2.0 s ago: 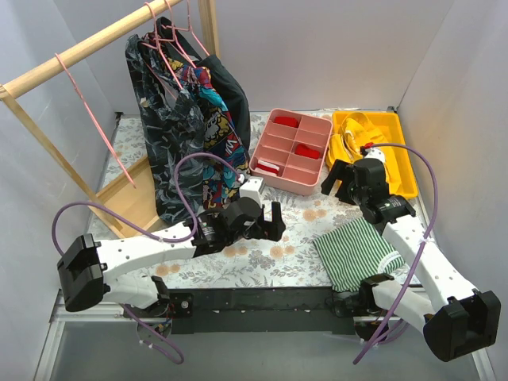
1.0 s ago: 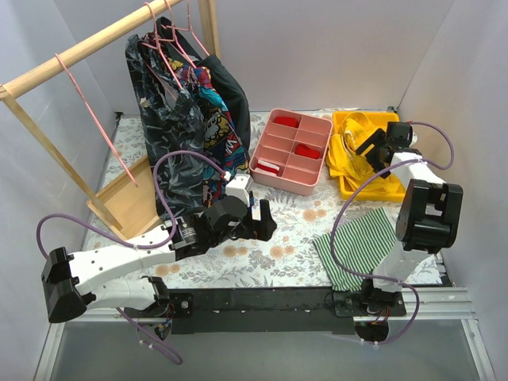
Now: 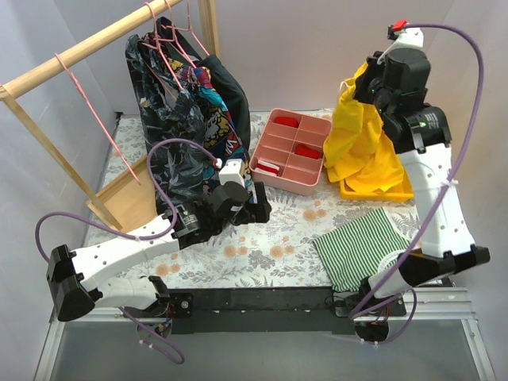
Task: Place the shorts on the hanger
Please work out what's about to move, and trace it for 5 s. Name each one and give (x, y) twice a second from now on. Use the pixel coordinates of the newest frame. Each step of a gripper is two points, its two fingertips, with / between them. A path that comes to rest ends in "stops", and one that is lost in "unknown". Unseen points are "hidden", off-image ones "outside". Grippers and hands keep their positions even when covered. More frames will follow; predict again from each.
yellow shorts: (362, 139) (334, 149) (303, 205) (291, 239) (289, 243) (289, 242) (285, 212) (278, 157) (275, 216) (281, 224) (281, 225)
robot's left gripper: (240, 207)/(270, 207) (229, 178)/(259, 173) (222, 180)/(243, 178) (242, 205)/(261, 205) (246, 199)/(259, 200) (251, 206)/(253, 206) (232, 140)/(234, 140) (223, 127)/(225, 127) (228, 224)/(230, 224) (231, 198)/(250, 204) (105, 140)/(133, 125)
robot's right gripper: (360, 80)/(360, 80) (346, 69)/(346, 69) (321, 164)/(321, 164) (304, 248)/(304, 248) (308, 266)/(308, 266) (314, 257)/(314, 257) (326, 145)/(326, 145) (352, 82)/(352, 82) (332, 197)/(332, 197) (312, 191)/(334, 193) (303, 192)/(326, 193)

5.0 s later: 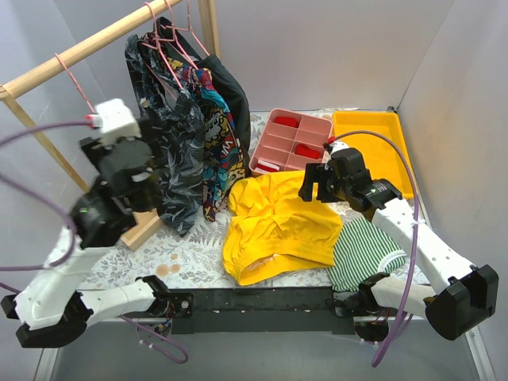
pink wire hanger: (101, 126) (99, 127) (101, 124) (102, 116) (110, 109) (123, 121) (131, 138) (182, 145) (261, 222) (253, 254) (258, 256)
robot's left gripper: (105, 144)/(138, 131) (82, 138)/(112, 124) (103, 136)/(113, 131) (103, 122)/(105, 121) (120, 123)/(122, 122) (131, 144)/(133, 143) (142, 165)/(144, 164) (196, 180)/(198, 181) (237, 252)/(239, 254) (233, 275)/(234, 276) (241, 273)/(242, 274)
robot's right gripper: (300, 193)/(322, 192) (296, 198)/(317, 196) (294, 200)/(315, 197) (294, 200)/(314, 197) (295, 200)/(315, 197) (296, 200)/(317, 197) (301, 201)/(323, 199) (317, 211)/(340, 212) (321, 241)/(339, 245) (327, 233)/(328, 233) (326, 224)/(326, 224)

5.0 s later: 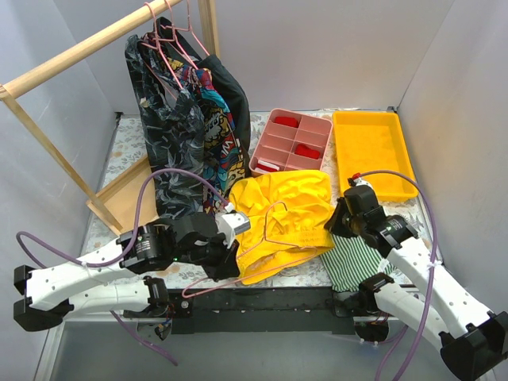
yellow shorts: (280, 224) (279, 222) (279, 222) (278, 222) (275, 219) (275, 217) (275, 215) stops
pink wire hanger: (258, 256) (263, 257) (260, 252) (262, 243) (267, 240) (274, 240) (279, 240) (285, 242) (286, 243) (292, 244) (294, 243)
robot's left gripper: (239, 273)/(240, 275) (247, 273)/(249, 274) (245, 261)/(247, 263) (245, 247)/(247, 248) (262, 245)/(264, 247) (276, 246)/(277, 247) (283, 249)/(284, 250) (287, 249)/(289, 251) (288, 252)/(289, 254) (296, 253)/(298, 257) (269, 243)/(282, 251)
robot's right gripper: (327, 226)/(327, 226) (326, 219)/(326, 219) (328, 222)/(328, 222) (324, 222)/(328, 223) (311, 210)/(330, 213) (317, 195)/(317, 195) (308, 184)/(308, 184) (307, 187)/(329, 189) (312, 200)/(334, 209) (314, 209)/(315, 209) (315, 211)/(315, 211)

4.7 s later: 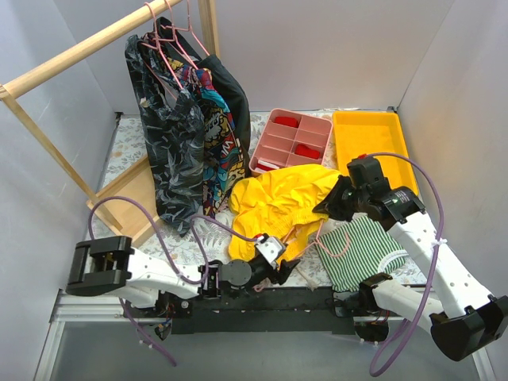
pink wire hanger: (294, 243) (295, 243) (293, 239) (289, 231) (288, 222) (290, 222) (291, 225) (291, 226) (290, 228) (290, 228) (289, 223)
robot's left gripper: (288, 245)/(300, 259) (256, 249)/(269, 255) (239, 262)/(247, 264) (235, 262)/(237, 262) (242, 262)/(244, 262) (266, 234)/(267, 234) (267, 232)/(275, 236) (258, 224)/(280, 239) (247, 240)/(254, 246) (246, 246)/(261, 263) (256, 232)/(269, 247)
robot's right gripper: (316, 210)/(316, 211) (316, 212)/(316, 212) (316, 209)/(316, 209) (318, 194)/(318, 195) (320, 184)/(320, 185) (318, 185)/(319, 185) (314, 208)/(314, 208) (311, 209)/(312, 210) stops

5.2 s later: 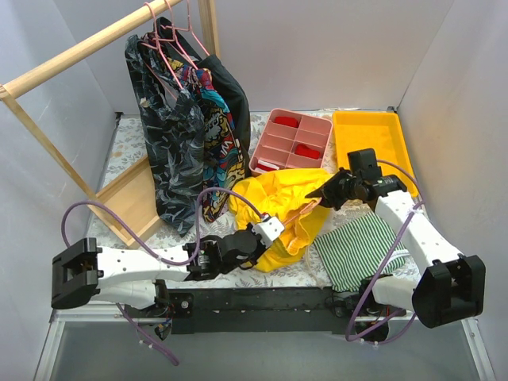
yellow shorts: (279, 216) (274, 209) (264, 200) (246, 206) (224, 230) (205, 233) (183, 229) (153, 209) (146, 203) (154, 199) (164, 195)
pink wire hanger: (288, 221) (278, 193) (263, 162) (242, 159) (223, 182) (194, 178) (154, 165) (108, 149) (104, 142) (116, 132) (130, 121)
dark leaf-print shorts: (169, 133) (169, 133) (169, 133) (169, 133) (169, 133) (169, 133) (169, 133) (169, 133) (169, 131) (170, 127) (171, 121)
robot's left gripper: (267, 236)/(269, 239) (267, 219)/(270, 222) (250, 195)/(253, 197) (210, 200)/(213, 201) (186, 234)/(188, 236) (163, 234)/(164, 236) (128, 221)/(130, 222) (105, 208)/(107, 209) (107, 195)/(110, 195) (124, 182)/(128, 181) (152, 166)/(156, 165)
robot's right gripper: (307, 197)/(308, 199) (301, 145)/(317, 160) (315, 111)/(334, 116) (312, 122)/(334, 123) (275, 130)/(296, 124) (256, 138)/(275, 133) (226, 198)/(241, 191) (189, 219)/(202, 211) (171, 214)/(187, 207) (179, 187)/(198, 180) (188, 162)/(211, 157)

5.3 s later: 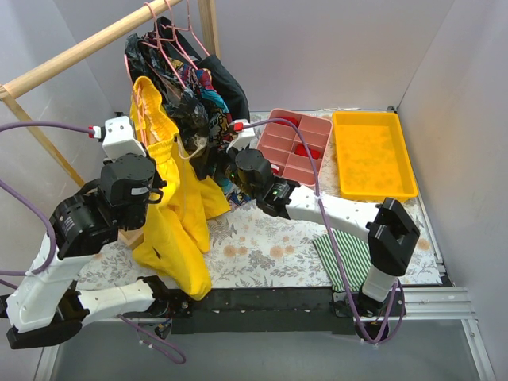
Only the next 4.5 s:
yellow shorts: (171, 192) (162, 189) (152, 187) (145, 188) (162, 186) (164, 181) (162, 176) (160, 171) stops
pink wire hanger: (139, 115) (125, 112) (109, 113) (97, 118) (128, 109) (128, 101) (122, 93) (117, 85) (120, 84) (121, 83)
dark leaf-print shorts: (172, 118) (172, 117) (173, 116) (178, 115) (188, 114) (191, 112) stops
robot's left gripper: (148, 160)/(153, 159) (127, 156)/(131, 155) (112, 162)/(116, 161) (104, 169)/(108, 168) (139, 155)/(143, 154) (133, 128)/(137, 127) (123, 116)/(127, 114) (128, 122)/(133, 120) (119, 133)/(151, 121) (122, 137)/(159, 126)
robot's right gripper: (192, 158)/(216, 153) (195, 163)/(214, 158) (191, 160)/(199, 158) (219, 152)/(219, 152) (234, 154)/(234, 154) (237, 158)/(237, 158) (235, 159)/(235, 159) (229, 161)/(237, 160) (222, 157)/(239, 155) (227, 165)/(249, 162)

